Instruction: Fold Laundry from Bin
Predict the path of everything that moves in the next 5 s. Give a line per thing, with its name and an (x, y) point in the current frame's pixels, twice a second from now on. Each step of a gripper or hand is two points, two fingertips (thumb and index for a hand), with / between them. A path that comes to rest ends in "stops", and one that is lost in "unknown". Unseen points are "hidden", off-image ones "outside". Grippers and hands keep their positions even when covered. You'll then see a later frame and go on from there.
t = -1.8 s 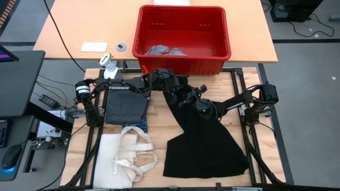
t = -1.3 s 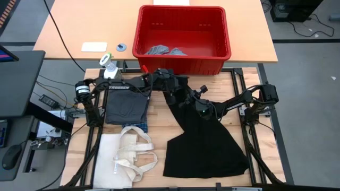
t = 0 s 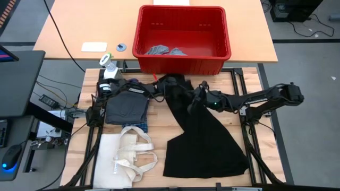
robot's left gripper: (186, 92)/(186, 95) (187, 81)/(188, 84) (183, 83)/(184, 87) (180, 85)/(181, 90) (175, 83)/(175, 88) (162, 91)/(163, 97) (164, 93)/(164, 99) (162, 92)/(163, 97) (158, 99)/(159, 105) (162, 105)/(162, 111) (167, 111)/(168, 116)
robot's right gripper: (183, 91)/(183, 91) (182, 99)/(182, 99) (182, 103)/(182, 103) (182, 102)/(182, 101) (182, 101)/(182, 100) (181, 98)/(181, 97) (170, 81)/(170, 81) (156, 86)/(158, 82) (169, 99)/(171, 92) (180, 119)/(183, 113) (183, 136)/(185, 129)

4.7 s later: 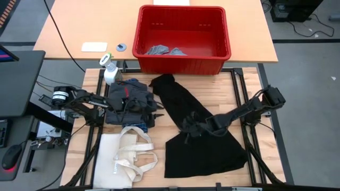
black pants: (198, 135) (198, 135) (198, 135) (201, 130) (204, 124) stops
robot's left gripper: (164, 109)/(164, 115) (170, 112)/(170, 118) (170, 112)/(170, 117) (163, 126)/(161, 131) (161, 111)/(161, 117) (158, 95)/(158, 101) (158, 92)/(158, 98) (161, 89)/(161, 94) (168, 83)/(167, 89) stops
robot's right gripper: (178, 131)/(180, 124) (185, 140)/(187, 133) (198, 141)/(202, 135) (206, 136)/(211, 131) (224, 124)/(230, 122) (204, 123)/(208, 119) (178, 119)/(181, 114) (174, 96)/(176, 91) (180, 108)/(182, 104) (184, 108)/(186, 104) (181, 110)/(183, 105)

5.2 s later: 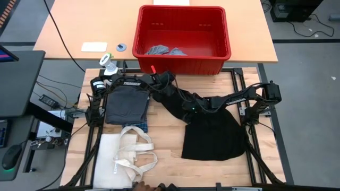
crumpled light gray garment: (165, 53) (164, 50) (164, 49) (164, 48) (163, 47) stops
human hand: (160, 188)/(154, 187) outside outside outside outside outside (161, 183)/(154, 181) (161, 181)/(154, 179) (161, 180)/(155, 178) (159, 179)/(154, 177) (154, 175)/(148, 172)
robot's left gripper: (170, 86)/(169, 87) (166, 77)/(166, 77) (165, 78)/(165, 78) (161, 73)/(162, 75) (160, 81)/(161, 84) (165, 80)/(165, 84) (165, 82)/(163, 84) (166, 81)/(164, 82) (167, 81)/(165, 82) (165, 83)/(165, 83) (169, 71)/(169, 71)
robot's right gripper: (181, 110)/(182, 106) (187, 111)/(190, 107) (192, 123)/(193, 119) (199, 125)/(199, 122) (199, 122)/(200, 119) (198, 122)/(199, 119) (194, 122)/(195, 118) stops

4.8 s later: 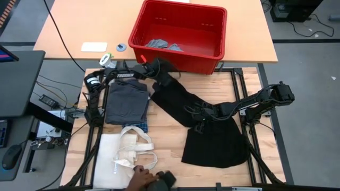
human hand: (158, 177)/(152, 175) (149, 173)/(144, 169) (147, 172)/(142, 167) (149, 172)/(145, 163) (148, 180)/(144, 171) (146, 189)/(140, 181) (148, 187)/(142, 181) (148, 188)/(142, 182) (148, 187)/(143, 184) outside outside
robot's left gripper: (171, 79)/(171, 79) (169, 64)/(169, 64) (168, 60)/(168, 61) (165, 58)/(167, 65) (164, 61)/(166, 70) (156, 77)/(156, 85) (157, 79)/(158, 82) (158, 80)/(158, 83) (158, 79)/(158, 79) (159, 73)/(159, 73) (158, 76)/(158, 76)
robot's right gripper: (192, 121)/(193, 118) (193, 122)/(193, 118) (193, 127)/(194, 124) (193, 126)/(194, 124) (193, 125)/(194, 122) (192, 122)/(193, 119) (191, 122)/(192, 120) (190, 122)/(191, 119) (189, 121)/(190, 119) (191, 121)/(192, 118) (183, 116)/(184, 114)

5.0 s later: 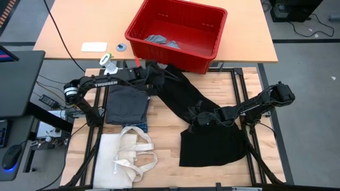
robot's left gripper: (158, 76)/(158, 76) (149, 84)/(149, 87) (158, 83)/(158, 87) (151, 75)/(152, 79) (152, 79)/(154, 82) (155, 82)/(155, 82) (155, 81)/(155, 81) (152, 88)/(152, 89) (148, 86)/(148, 86) (147, 85)/(147, 86) (145, 80)/(147, 84)

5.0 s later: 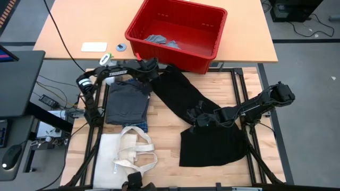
human hand: outside (152, 179)/(148, 171) (153, 178)/(149, 170) (154, 177)/(151, 170) (151, 181)/(145, 177) (151, 180)/(146, 177) (151, 181)/(145, 177) (151, 181)/(145, 177) (151, 181)/(145, 177) (149, 176)/(144, 172) (150, 172)/(147, 168)
robot's left gripper: (145, 80)/(147, 84) (164, 71)/(166, 76) (166, 66)/(169, 72) (169, 65)/(172, 70) (174, 64)/(174, 64) (174, 63)/(175, 63) (174, 65)/(174, 66) (174, 66)/(174, 66) (173, 66)/(174, 66) (171, 61)/(171, 61) (171, 60)/(171, 60)
robot's right gripper: (186, 117)/(187, 114) (188, 115)/(189, 112) (187, 115)/(188, 112) (187, 115)/(188, 112) (187, 115)/(188, 113) (187, 114)/(188, 111) (177, 108)/(179, 103) (181, 104)/(184, 100) (183, 103)/(183, 103) (178, 115)/(178, 115) (177, 122)/(178, 121)

